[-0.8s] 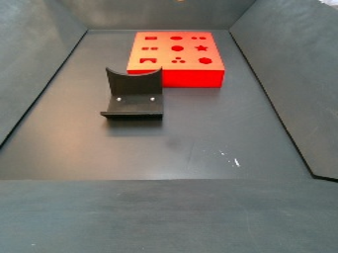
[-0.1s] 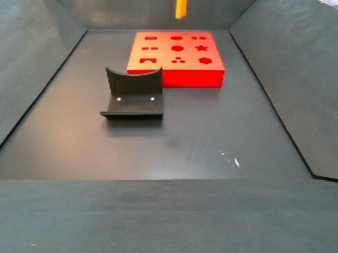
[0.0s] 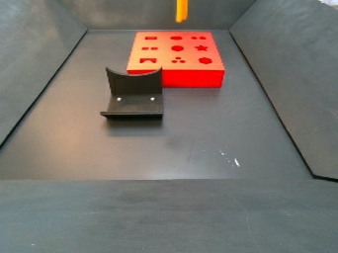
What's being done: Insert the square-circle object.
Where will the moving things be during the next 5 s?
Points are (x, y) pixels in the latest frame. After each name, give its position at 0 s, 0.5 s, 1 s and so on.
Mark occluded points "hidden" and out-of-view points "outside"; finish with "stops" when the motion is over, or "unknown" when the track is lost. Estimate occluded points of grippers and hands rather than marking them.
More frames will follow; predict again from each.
yellow two-pronged square-circle peg: (182, 10) (186, 14) (194, 15) (197, 15) (199, 15) (199, 16) (200, 17) (200, 17) (201, 17) (199, 20) (198, 21)

